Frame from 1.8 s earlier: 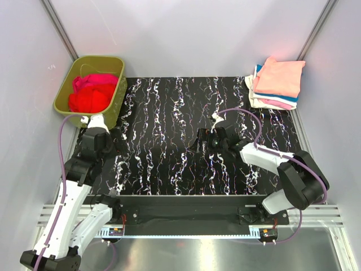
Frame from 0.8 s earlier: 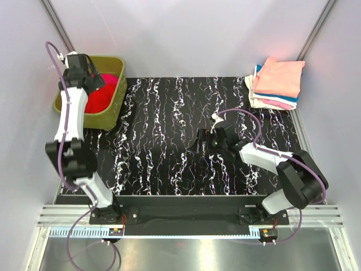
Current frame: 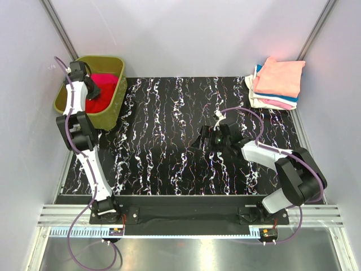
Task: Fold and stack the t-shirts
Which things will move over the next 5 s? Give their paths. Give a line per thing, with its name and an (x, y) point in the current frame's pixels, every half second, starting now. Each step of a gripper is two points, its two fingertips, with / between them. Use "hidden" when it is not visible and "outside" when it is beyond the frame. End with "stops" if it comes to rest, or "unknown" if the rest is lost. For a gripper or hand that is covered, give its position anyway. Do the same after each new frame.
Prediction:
red t-shirt: (92, 99) (126, 103) (166, 107) (182, 123) (186, 131) (190, 138) (193, 140) (193, 134) (182, 133) (183, 142) (187, 147)
left gripper: (99, 94)/(90, 99) (128, 81)/(118, 89) (162, 65)/(150, 77) (170, 85)/(157, 95) (163, 112)/(149, 120) (155, 138)/(141, 145) (157, 137)/(150, 143) (149, 123)/(145, 126) (138, 106)/(135, 109) (146, 114)/(133, 115) (141, 138)/(125, 142)
right gripper: (191, 146)/(204, 151) (201, 140)/(213, 148) (214, 133)/(223, 144) (221, 138)/(230, 150) (224, 151)/(235, 162) (227, 164)/(240, 173) (232, 166)/(238, 172) (234, 153)/(237, 157) (243, 129)/(246, 132) (243, 114)/(253, 125) (234, 126)/(250, 140)

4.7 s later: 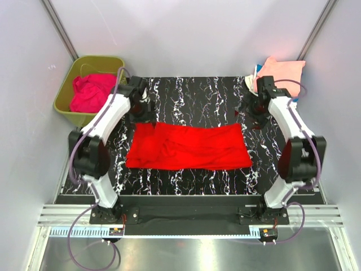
left gripper: (155, 124)/(135, 123) (132, 147)/(117, 154) (131, 148)/(124, 154) (129, 148)/(124, 152) (128, 148)/(125, 151) (124, 142)/(122, 144) (121, 141)/(119, 143) (123, 142)/(120, 144) (123, 143)/(121, 146) stops
right gripper: (239, 112)/(254, 128) (230, 136)/(247, 149) (226, 133)/(241, 145) (229, 134)/(244, 146) (232, 136)/(246, 147) (236, 138)/(248, 147) (237, 141)/(246, 149) (238, 142)/(246, 149) (242, 140)/(247, 145) (246, 134)/(252, 140) (246, 136)/(251, 141)

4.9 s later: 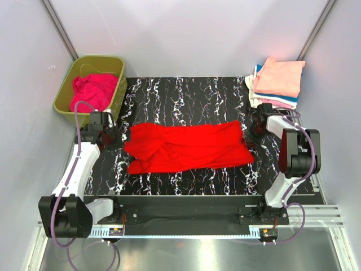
red t-shirt: (187, 147) (187, 147) (187, 147) (187, 147) (192, 136) (177, 149) (179, 153) (191, 145) (203, 138) stops
left gripper: (124, 146)/(121, 148) (124, 146)/(121, 148) (124, 146)/(121, 148) (124, 146)/(121, 148) (108, 113)/(106, 117) (66, 129)/(61, 130) (66, 127)/(57, 128) (107, 103)/(94, 106) (143, 83)/(127, 88) (166, 119)/(146, 123) (172, 136)/(151, 140)
right gripper: (246, 135)/(251, 141) (244, 137)/(249, 142) (242, 138)/(247, 142) (243, 136)/(246, 140) (256, 95)/(259, 98) (296, 113)/(298, 118) (301, 115)/(306, 121) (272, 101)/(283, 111) (244, 89)/(260, 102) (218, 112)/(236, 121) (203, 131)/(220, 138)

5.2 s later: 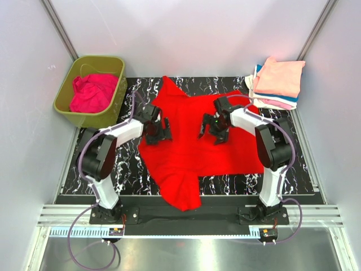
red t-shirt: (200, 140) (192, 148) (191, 150) (191, 150) (191, 150) (194, 152) stops
left gripper: (171, 139)/(150, 143) (153, 148)/(133, 152) (140, 152)/(122, 158) (129, 154)/(114, 162) (125, 156)/(111, 162) (123, 155)/(110, 161) (122, 154)/(109, 161) stops
right gripper: (200, 137)/(216, 144) (183, 137)/(202, 141) (168, 120)/(184, 123) (156, 104)/(169, 107) (155, 102)/(167, 106) (173, 110)/(185, 115) (186, 105)/(197, 109) (186, 103)/(196, 107) (184, 110)/(195, 113) (180, 110)/(192, 115) (182, 99)/(191, 110)

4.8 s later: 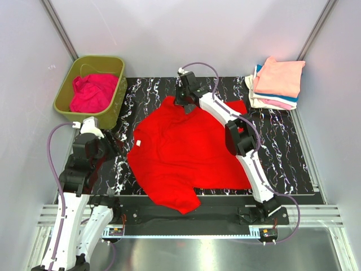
red t-shirt: (195, 151) (195, 150) (195, 150) (195, 150) (195, 150) (195, 150) (195, 150) (197, 149) (201, 147) stops
right gripper: (176, 104)/(187, 112) (195, 91)/(199, 104) (195, 81)/(203, 92) (186, 89)/(196, 95) (177, 105)/(187, 106) (179, 103)/(186, 106) (180, 106)/(186, 107) (191, 98)/(197, 105) (200, 90)/(210, 98) (200, 90)/(212, 96) (188, 86)/(200, 90)

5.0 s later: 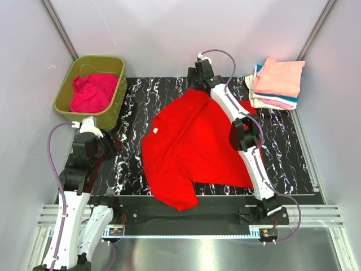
red t-shirt: (202, 146) (202, 146) (204, 145) (203, 146) (199, 144) (196, 142) stops
left gripper: (119, 153)/(107, 159) (120, 153)/(108, 159) (120, 153)/(108, 159) (120, 153)/(108, 159) (120, 153)/(108, 159) (121, 152)/(109, 158) (139, 154)/(126, 161) (176, 185)/(170, 200) (200, 199)/(194, 214) (200, 203)/(189, 217) (198, 205)/(192, 212)
right gripper: (188, 86)/(200, 90) (204, 94)/(217, 99) (210, 90)/(224, 98) (187, 97)/(200, 102) (162, 100)/(176, 108) (148, 98)/(162, 111) (168, 70)/(186, 84) (206, 112)/(222, 122) (221, 140)/(236, 147) (223, 148)/(238, 154) (234, 154)/(249, 163)

